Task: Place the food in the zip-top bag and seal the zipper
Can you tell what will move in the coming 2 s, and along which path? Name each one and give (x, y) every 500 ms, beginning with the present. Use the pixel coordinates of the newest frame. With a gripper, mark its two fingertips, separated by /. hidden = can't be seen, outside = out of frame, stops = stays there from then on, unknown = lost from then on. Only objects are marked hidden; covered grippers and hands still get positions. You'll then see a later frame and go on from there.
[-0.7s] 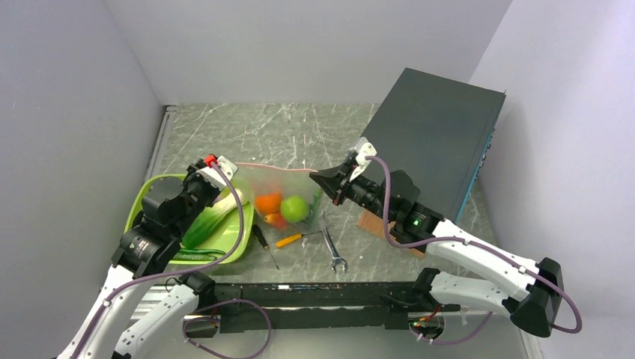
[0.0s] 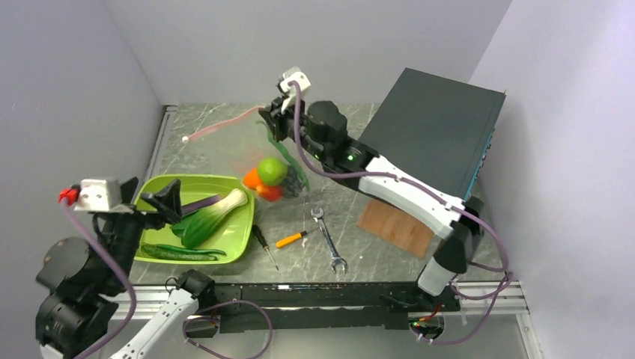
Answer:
clear zip-top bag with food: (255, 155) (260, 143) (265, 136) (264, 147) (263, 150)
robot's left gripper: (139, 176)/(179, 177) (140, 190)/(177, 190) (147, 196)/(181, 195) (150, 201)/(184, 200) (133, 195)/(166, 196)
robot's right gripper: (262, 110)/(262, 109) (283, 82)/(283, 81) (242, 131)/(244, 128) (243, 165)/(264, 144) (286, 133)/(317, 110)

